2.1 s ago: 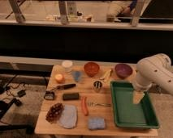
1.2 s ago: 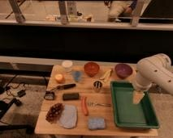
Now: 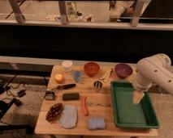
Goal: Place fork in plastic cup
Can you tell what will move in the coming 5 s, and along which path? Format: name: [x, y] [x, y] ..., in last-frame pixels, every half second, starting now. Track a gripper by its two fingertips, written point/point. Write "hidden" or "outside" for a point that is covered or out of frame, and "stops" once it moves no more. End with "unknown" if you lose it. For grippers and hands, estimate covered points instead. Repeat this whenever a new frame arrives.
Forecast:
robot's right gripper: [135, 102]/[130, 82] [135, 101]/[130, 82] [135, 101]/[130, 82] [131, 105]/[125, 85] [120, 107]/[113, 87] [109, 107]/[102, 87] [103, 112]/[95, 92] [96, 113]/[89, 93] [93, 112]/[87, 94] [94, 111]/[90, 93] [96, 109]/[92, 93]

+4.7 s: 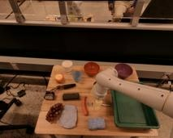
robot's right gripper: [95, 109]/[91, 93] [97, 110]/[93, 94] [98, 110]/[94, 94] [98, 112]/[95, 96] [98, 112]/[94, 96] [99, 111]/[96, 95] [100, 110]/[97, 94] [100, 111]/[97, 95] [100, 112]/[97, 96] [99, 112]/[96, 96] [99, 112]/[95, 95]

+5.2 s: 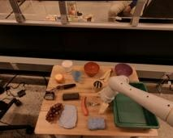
robot's right gripper: [100, 112]/[96, 95] [99, 109]/[96, 97] [99, 109]/[96, 97] [99, 109]/[96, 96] [98, 109]/[95, 97] [98, 107]/[95, 99] [98, 107]/[96, 99] [97, 105]/[96, 101] [98, 105]/[96, 101] [98, 105]/[96, 100] [97, 104]/[95, 99]

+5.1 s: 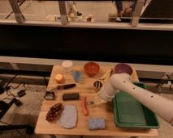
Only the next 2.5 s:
metal fork: [98, 102] [88, 103] [80, 100] [79, 94] [78, 90] [77, 86]
robot's right gripper: [96, 103]/[95, 99] [87, 104]/[85, 100] [79, 100]/[77, 96] [79, 95]/[77, 90] [78, 90]/[76, 86] [79, 86]/[77, 82]

